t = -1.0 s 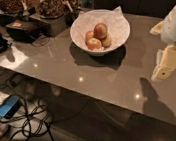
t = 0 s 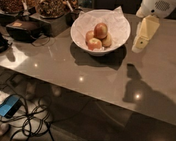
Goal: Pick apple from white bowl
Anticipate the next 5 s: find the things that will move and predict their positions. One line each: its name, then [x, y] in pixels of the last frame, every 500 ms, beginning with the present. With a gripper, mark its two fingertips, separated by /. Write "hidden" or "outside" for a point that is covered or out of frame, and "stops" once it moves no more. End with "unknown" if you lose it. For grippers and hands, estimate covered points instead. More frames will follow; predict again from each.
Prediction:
robot gripper with yellow fingers: [136, 51]/[134, 48] [133, 45]/[132, 42] [121, 40]/[120, 37] [109, 36]/[108, 32] [104, 34]/[104, 30] [103, 31]/[103, 28] [102, 30]/[102, 27] [101, 30]/[101, 27] [100, 32]/[100, 27] [98, 34]/[99, 28] [98, 36]/[99, 29]

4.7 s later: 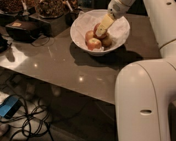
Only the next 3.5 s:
red-yellow apple: [100, 31] [100, 31] [100, 31] [100, 30] [99, 29] [98, 26] [98, 25] [94, 21]
robot gripper with yellow fingers: [98, 35]/[99, 28] [98, 37]/[99, 29] [98, 37]/[99, 30] [98, 36]/[99, 30] [97, 35]/[98, 29] [96, 33]/[97, 27] [95, 32]/[97, 25] [93, 29]/[94, 22]

